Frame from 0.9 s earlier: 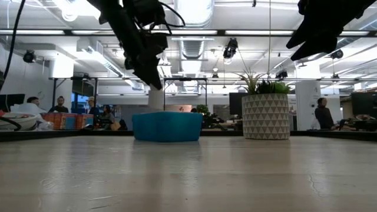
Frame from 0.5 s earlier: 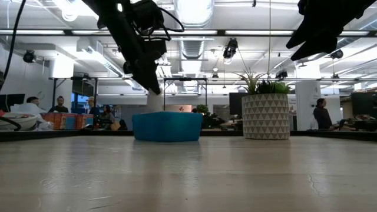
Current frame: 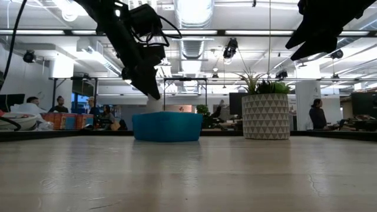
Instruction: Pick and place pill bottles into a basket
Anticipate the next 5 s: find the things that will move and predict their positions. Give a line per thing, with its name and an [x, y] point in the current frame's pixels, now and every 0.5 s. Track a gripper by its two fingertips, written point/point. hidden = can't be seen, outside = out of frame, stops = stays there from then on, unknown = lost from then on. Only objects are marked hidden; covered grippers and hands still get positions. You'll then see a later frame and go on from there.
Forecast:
white pill bottle: [154, 110] [154, 121] hidden hidden hidden hidden hidden hidden hidden hidden hidden
robot's left gripper: [153, 97]/[157, 97] [154, 109]/[158, 109] [155, 110]/[159, 111] [154, 113]/[157, 114] [157, 112]/[161, 112] [158, 105]/[163, 105] [151, 50]/[156, 42] [137, 15]/[137, 14] [127, 19]/[127, 19] [119, 52]/[119, 52] [121, 63]/[121, 63]
robot's right gripper: [287, 48]/[291, 60] [287, 48]/[291, 60] [287, 48]/[291, 60] [287, 48]/[292, 60] [287, 48]/[292, 60] [287, 48]/[292, 60] outside/[295, 13] outside outside [305, 15]/[305, 15] [295, 40]/[295, 40]

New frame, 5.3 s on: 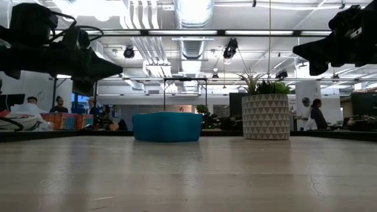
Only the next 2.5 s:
robot's left gripper: [122, 70]/[122, 70] [118, 107]/[118, 107] [107, 137]/[107, 137] [112, 138]/[112, 138] [122, 137]/[122, 137] [120, 141]/[120, 141]
robot's right gripper: [292, 51]/[292, 51] [291, 65]/[291, 65] stops

